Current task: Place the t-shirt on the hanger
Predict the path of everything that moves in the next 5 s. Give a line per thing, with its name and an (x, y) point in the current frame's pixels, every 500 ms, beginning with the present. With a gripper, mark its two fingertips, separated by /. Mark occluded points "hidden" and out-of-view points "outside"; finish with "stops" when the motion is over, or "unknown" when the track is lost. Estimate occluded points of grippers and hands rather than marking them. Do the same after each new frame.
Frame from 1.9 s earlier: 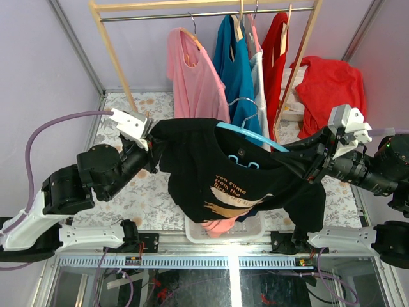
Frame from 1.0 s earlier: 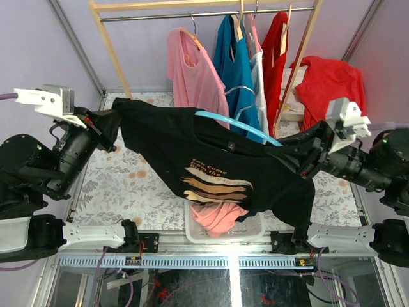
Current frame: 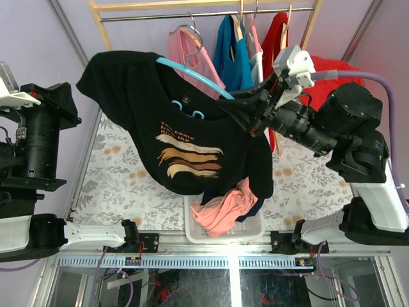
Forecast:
black printed t-shirt: (180, 127) (168, 115) (184, 126) (190, 123) (181, 117) (169, 111) (169, 108) (168, 111) (169, 111) (179, 118) (179, 117)
light blue hanger: (181, 82) (164, 67) (169, 76) (180, 63) (172, 58) (163, 53) (164, 45) (162, 50) (163, 50) (165, 52) (166, 54)
robot's left gripper: (69, 83)/(72, 82) (69, 85)/(73, 84) (77, 95)/(82, 94) (92, 101)/(97, 100) (95, 107)/(100, 106) (94, 110)/(99, 109) (93, 112)/(97, 111) (92, 113)/(97, 112) (95, 115)/(99, 114) (114, 123)/(119, 123) (130, 133)/(138, 133)
robot's right gripper: (216, 97)/(218, 94) (187, 68)/(190, 65) (191, 85)/(194, 83) (202, 78)/(205, 76) (184, 72)/(188, 71) (172, 69)/(175, 68) (172, 63)/(175, 62) (169, 67)/(172, 66) (168, 66)/(171, 66) (168, 61)/(179, 60) (194, 68)/(206, 65)

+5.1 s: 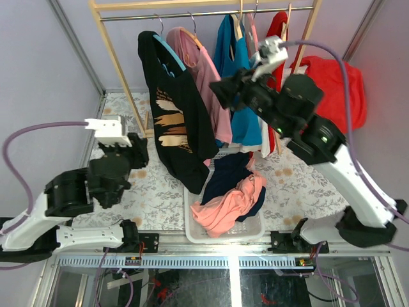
black printed t-shirt: (178, 115) (177, 115) (177, 115) (177, 111) (177, 106) (178, 102) (177, 104) stops
robot's left gripper: (138, 138)/(149, 138) (150, 143)/(160, 141) (155, 134)/(164, 131) (161, 119)/(167, 116) (169, 98)/(175, 95) (166, 89)/(172, 86) (162, 98)/(170, 94) (155, 118)/(165, 113) (144, 134)/(162, 124) (142, 137)/(159, 128) (147, 139)/(164, 131)
robot's right gripper: (210, 82)/(221, 78) (241, 136)/(253, 131) (248, 150)/(260, 144) (247, 159)/(260, 153) (247, 160)/(261, 155) (245, 161)/(260, 155) (246, 161)/(260, 155) (250, 165)/(266, 160) (252, 171)/(270, 165) (249, 166)/(271, 160) (254, 159)/(278, 155)

